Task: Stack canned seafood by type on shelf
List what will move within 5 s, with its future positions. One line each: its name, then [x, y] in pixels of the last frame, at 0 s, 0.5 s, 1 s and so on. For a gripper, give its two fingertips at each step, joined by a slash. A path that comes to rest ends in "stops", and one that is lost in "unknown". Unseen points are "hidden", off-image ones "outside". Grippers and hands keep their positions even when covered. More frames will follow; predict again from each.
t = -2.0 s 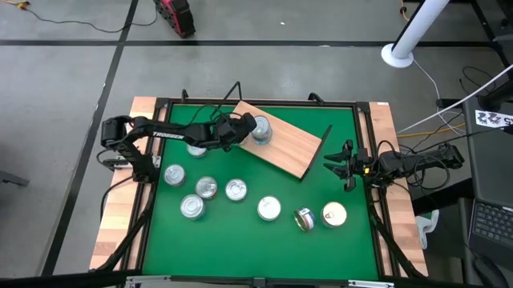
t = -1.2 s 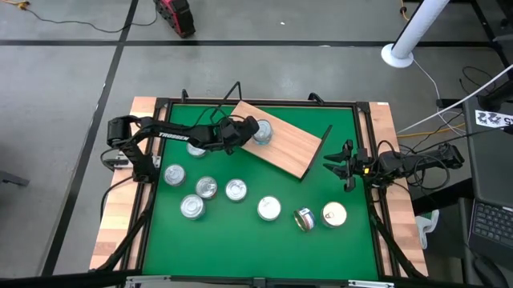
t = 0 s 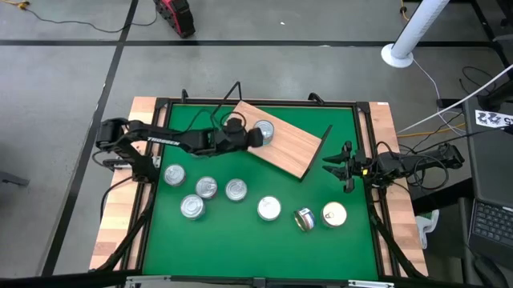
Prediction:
gold-lidded can: [304, 219] [304, 219] [304, 219] [304, 219] [304, 219] [304, 219] [304, 219] [304, 219] [299, 221] [298, 193] [297, 157]
robot's left gripper: [260, 138]/[264, 137] [262, 150]/[266, 152] [257, 151]/[260, 156] [251, 144]/[253, 150] [249, 145]/[251, 152] stops
robot's right gripper: [323, 166]/[323, 159] [324, 171]/[322, 163] [330, 171]/[324, 158] [321, 176]/[320, 162] [305, 206]/[315, 197] [302, 222]/[314, 212] [302, 224]/[314, 213] [305, 223]/[312, 217] [302, 228]/[308, 221] [288, 191]/[291, 184] [298, 135]/[300, 130]

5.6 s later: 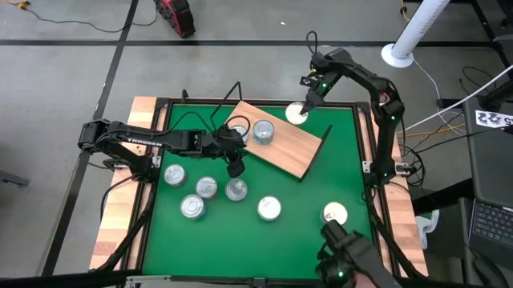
gold-lidded can: [297, 114] [295, 122] [291, 134] [291, 137] [291, 137] [291, 134] [292, 128] stops
robot's right gripper: [300, 115]/[301, 114] [300, 123]/[301, 122] [294, 134]/[295, 132] stops

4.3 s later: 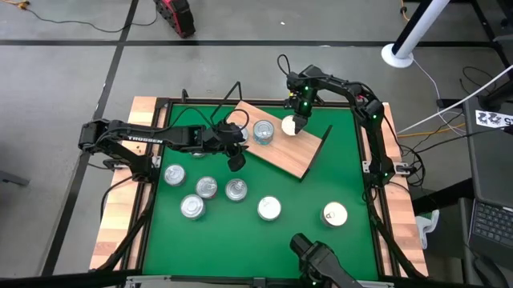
robot's left gripper: [246, 141]/[249, 147] [246, 141]/[249, 147] [246, 141]/[249, 147] [246, 141]/[249, 147] [246, 141]/[249, 147] [246, 141]/[249, 147] [246, 141]/[249, 147] [246, 141]/[249, 147] [246, 141]/[249, 147] [247, 147]/[249, 153] [248, 154]/[250, 160]
robot's right gripper: [295, 134]/[297, 130] [296, 134]/[297, 131] [296, 135]/[299, 130] [296, 136]/[302, 133] [294, 138]/[299, 135] [298, 140]/[302, 135] [302, 140]/[305, 135] [298, 130]/[301, 123] [299, 115]/[302, 106] [317, 129]/[319, 118] [329, 173]/[331, 163]

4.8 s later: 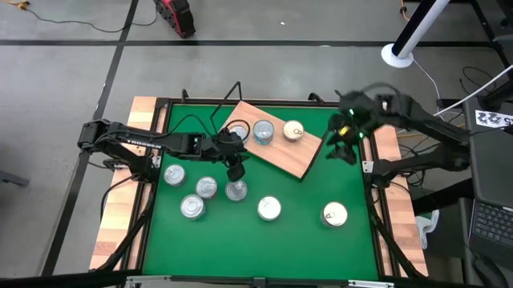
gold-lidded can: [334, 214] [334, 214] [334, 214] [334, 214] [333, 215] [331, 216] [328, 217] [323, 214] [317, 211] stops
silver pull-tab can: [332, 216] [332, 216] [332, 216] [331, 217] [331, 218] [329, 218] [326, 219] [320, 216] [315, 214] stops
robot's left gripper: [248, 152]/[250, 158] [248, 156]/[250, 162] [248, 156]/[250, 162] [248, 156]/[250, 162] [248, 156]/[250, 162] [248, 156]/[250, 162] [256, 153]/[258, 159] [267, 163]/[269, 169] [274, 166]/[276, 172] [276, 166]/[277, 172] [290, 177]/[292, 184]
robot's right gripper: [326, 159]/[327, 147] [331, 195]/[333, 184] [337, 202]/[340, 191] [335, 207]/[337, 196] [333, 207]/[335, 200] [333, 206]/[333, 205] [330, 206]/[330, 206] [324, 202]/[324, 202] [319, 201]/[319, 201] stops

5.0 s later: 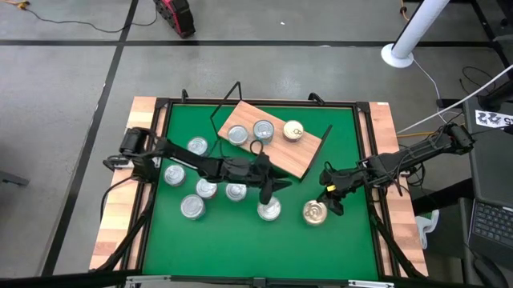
robot's left gripper: [290, 177]/[292, 184] [299, 185]/[302, 191] [295, 191]/[300, 197] [298, 196]/[301, 201] [300, 198]/[303, 204] [304, 204]/[307, 209] [303, 203]/[306, 208] [306, 204]/[307, 209] stops

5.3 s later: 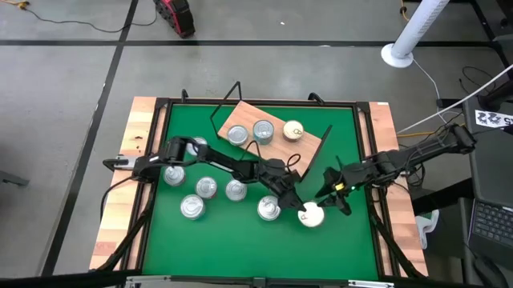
gold-lidded can: [311, 214] [311, 205] [311, 183] [310, 157] [301, 122] [296, 109] [298, 111] [297, 117] [295, 126] stops
robot's left gripper: [305, 207]/[305, 211] [304, 199]/[304, 201] [304, 190]/[303, 191] [305, 150]/[305, 149] [292, 121]/[296, 120] [286, 110]/[290, 109] [293, 111]/[296, 111] [289, 114]/[292, 114] [288, 120]/[291, 122] [288, 125]/[291, 128] [288, 125]/[291, 128]
robot's right gripper: [317, 206]/[316, 198] [323, 196]/[320, 189] [323, 195]/[321, 187] [322, 192]/[320, 184] [318, 182]/[317, 174] [314, 156]/[315, 147] [310, 133]/[312, 126] [306, 116]/[309, 110] stops

